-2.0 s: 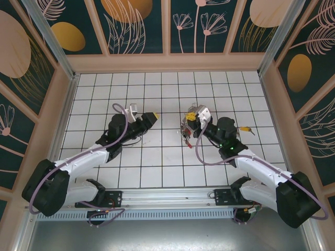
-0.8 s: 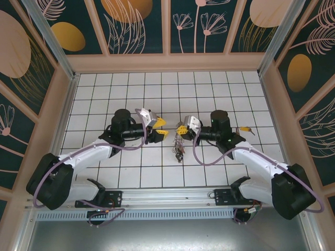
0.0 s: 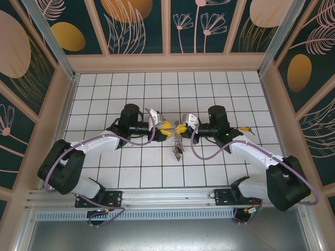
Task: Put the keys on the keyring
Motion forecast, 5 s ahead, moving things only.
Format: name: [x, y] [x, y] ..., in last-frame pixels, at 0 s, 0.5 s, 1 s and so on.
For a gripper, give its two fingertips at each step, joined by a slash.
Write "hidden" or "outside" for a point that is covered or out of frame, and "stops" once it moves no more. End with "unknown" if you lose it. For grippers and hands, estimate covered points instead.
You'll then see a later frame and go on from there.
metal keyring holder with rings and tagged keys: [177, 139] [175, 137] [174, 135] [174, 135] [174, 135] [174, 134] [173, 134] [173, 133] [173, 133] [171, 131] [170, 131]
robot's left gripper: [171, 127]/[172, 134] [173, 128]/[173, 133] [173, 129]/[174, 130] [173, 128]/[173, 128] [172, 129]/[173, 129] [172, 127]/[173, 129] [173, 125]/[173, 128] [173, 126]/[173, 128] [173, 127]/[173, 127] [170, 126]/[171, 126] [169, 125]/[169, 125]
robot's right gripper: [176, 130]/[176, 130] [175, 130]/[175, 130] [175, 129]/[175, 129] [176, 129]/[176, 128] [176, 129]/[176, 129] [175, 128]/[175, 128] [175, 126]/[175, 126] [175, 126]/[175, 126] [175, 126]/[175, 126] [182, 121]/[184, 116] [239, 117]/[242, 119]

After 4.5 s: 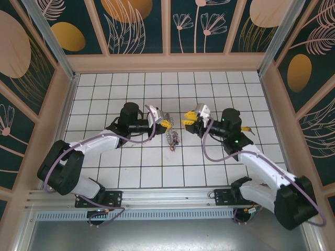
metal keyring holder with rings and tagged keys: [171, 131] [170, 131] [170, 130] [169, 130] [169, 130] [169, 130] [169, 130] [168, 129] [166, 128] [165, 127] [163, 127]
key with blue tag: hidden hidden [234, 133] [231, 133] [225, 132] [221, 131] [219, 130] [212, 133] [202, 139] [192, 145] [191, 149]
robot's left gripper: [170, 126]/[171, 126] [169, 125]/[169, 125] [169, 123]/[169, 124] [168, 123]/[169, 123] [168, 123]/[168, 123] [168, 122]/[168, 123] [168, 122]/[168, 123] [168, 122]/[168, 123] [168, 122]/[168, 123] [164, 119]/[164, 119] [161, 120]/[161, 121]
robot's right gripper: [182, 121]/[184, 116] [239, 117]/[243, 120] [240, 132]/[244, 135] [234, 132]/[237, 135] [221, 133]/[223, 134] [222, 129]/[226, 130] [221, 131]/[224, 132] [220, 132]/[222, 133] [218, 130]/[218, 131] [194, 136]/[194, 136] [192, 146]/[192, 146]

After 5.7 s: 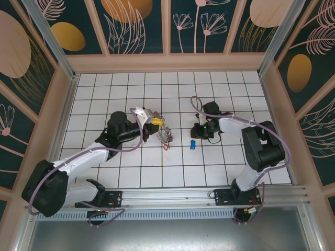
metal keyring holder with rings and tagged keys: [162, 129] [164, 129] [165, 129] [165, 129] [164, 129] [165, 129] [165, 130] [169, 131] [174, 134] stops
key with blue tag: [193, 143] [193, 143] [193, 143] [193, 144] [193, 142] [193, 134] [194, 127] [190, 129] [182, 130] [177, 129] [175, 128]
robot's left gripper: [162, 122]/[162, 122] [163, 122]/[163, 122] [163, 122]/[163, 122] [163, 122]/[163, 122] [163, 122]/[163, 122] [163, 122]/[163, 122] [164, 123]/[164, 123] [168, 124]/[168, 125] [173, 127]/[173, 127] stops
robot's right gripper: [192, 136]/[195, 136] [192, 138]/[194, 138] [193, 139]/[194, 139] [193, 139]/[194, 139] [193, 139]/[193, 139] [193, 131]/[193, 131] [195, 123]/[195, 123] [192, 125]/[192, 125] [182, 128]/[182, 127] [177, 127]/[177, 127] [174, 124]/[174, 124]

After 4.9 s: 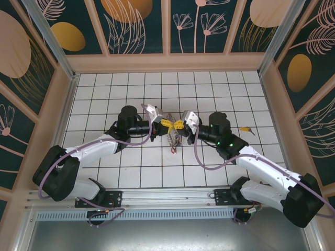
robot's right gripper: [174, 125]/[174, 125] [173, 123]/[173, 123] [174, 119]/[174, 119] [176, 118]/[176, 118] [177, 119]/[177, 119] [180, 119]/[181, 118] [181, 122]/[183, 119] [176, 127]/[177, 123] stops

